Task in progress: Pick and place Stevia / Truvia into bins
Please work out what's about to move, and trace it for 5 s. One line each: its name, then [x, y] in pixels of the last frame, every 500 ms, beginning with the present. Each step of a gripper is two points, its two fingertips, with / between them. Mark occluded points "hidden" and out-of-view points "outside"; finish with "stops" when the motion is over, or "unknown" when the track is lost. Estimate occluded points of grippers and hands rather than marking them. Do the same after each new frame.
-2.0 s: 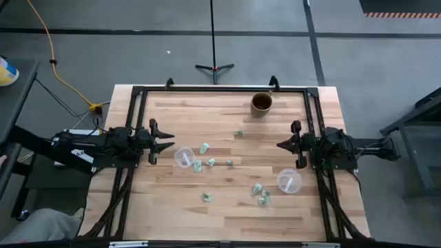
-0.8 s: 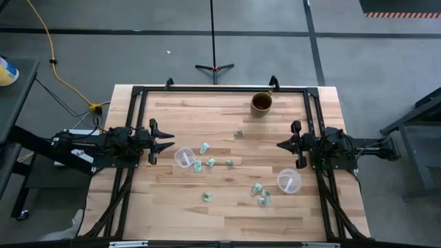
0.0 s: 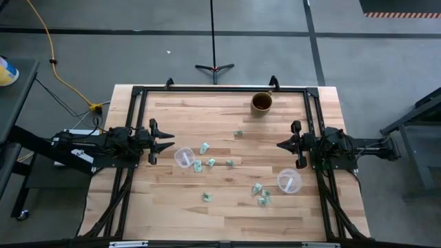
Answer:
robot's right gripper: [277, 145]/[277, 145] [277, 145]/[277, 145] [277, 145]/[277, 145] [277, 145]/[277, 145] [277, 145]/[277, 145] [278, 135]/[278, 135] [274, 141]/[275, 130] [264, 149]/[262, 137] [255, 180]/[251, 169] [252, 192]/[248, 182] [255, 195]/[251, 186]

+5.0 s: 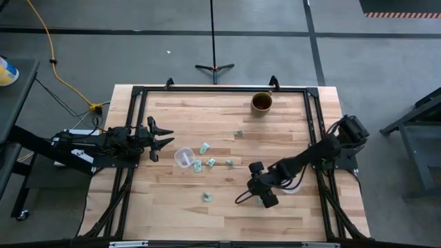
robot's right gripper: [255, 195]/[251, 186] [255, 194]/[253, 188] [255, 194]/[255, 193] [258, 184]/[258, 184] [286, 176]/[286, 176] [287, 179]/[287, 175] [254, 193]/[253, 186] [266, 196]/[265, 187] [271, 195]/[270, 186] [274, 196]/[274, 187] [273, 197]/[272, 189]

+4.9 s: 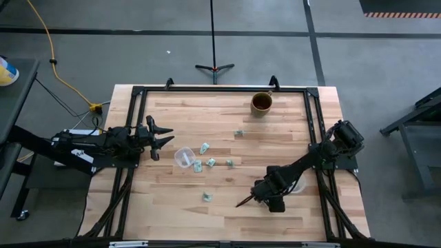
robot's right gripper: [273, 197]/[272, 189] [269, 195]/[268, 188] [268, 191]/[268, 191] [272, 184]/[272, 184] [282, 174]/[282, 174] [292, 180]/[292, 180] [293, 178]/[293, 177] [278, 178]/[279, 173] [261, 202]/[259, 191] [263, 206]/[260, 196] [264, 202]/[263, 200]

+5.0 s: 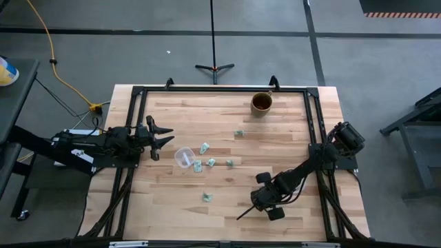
clear plastic cup: [290, 183] [287, 182] [284, 180] [281, 181] [278, 181] hidden hidden hidden [280, 178] stops
robot's right gripper: [264, 202]/[263, 200] [274, 185]/[274, 185] [267, 184]/[267, 183] [259, 191]/[259, 190] [254, 192]/[254, 192] [255, 188]/[255, 188] [269, 178]/[269, 178] [279, 173]/[279, 171] [252, 175]/[252, 166] [242, 140]/[243, 132] [234, 137]/[235, 126]

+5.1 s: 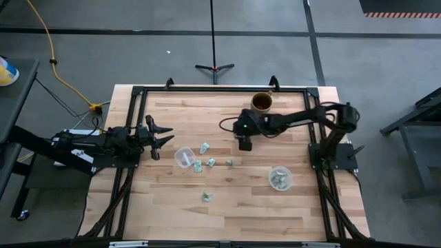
robot's left gripper: [173, 129]/[174, 136] [173, 129]/[174, 136] [173, 129]/[174, 136] [173, 129]/[174, 136] [173, 129]/[174, 136] [173, 129]/[174, 136] [173, 129]/[174, 136] [173, 129]/[174, 136] [173, 130]/[174, 136] [168, 124]/[168, 134] [204, 129]/[204, 142]
robot's right gripper: [235, 137]/[236, 126] [237, 136]/[238, 128] [238, 134]/[238, 134] [254, 157]/[254, 156] [277, 174]/[277, 174] [280, 175]/[280, 172] [237, 172]/[236, 167] [258, 140]/[258, 136] [273, 141]/[273, 137] stops

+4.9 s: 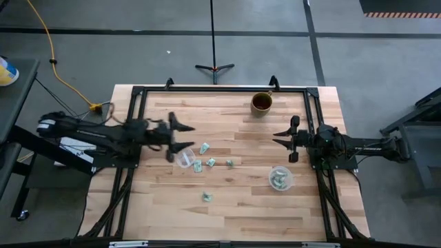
robot's left gripper: [195, 128]/[195, 142] [229, 141]/[229, 153] [232, 154]/[232, 165] [233, 159]/[233, 170] [233, 161]/[232, 170] [237, 164]/[237, 166] [226, 165]/[226, 168] [195, 159]/[195, 161] [184, 154]/[184, 157] [189, 144]/[190, 153] [213, 158]/[212, 165]

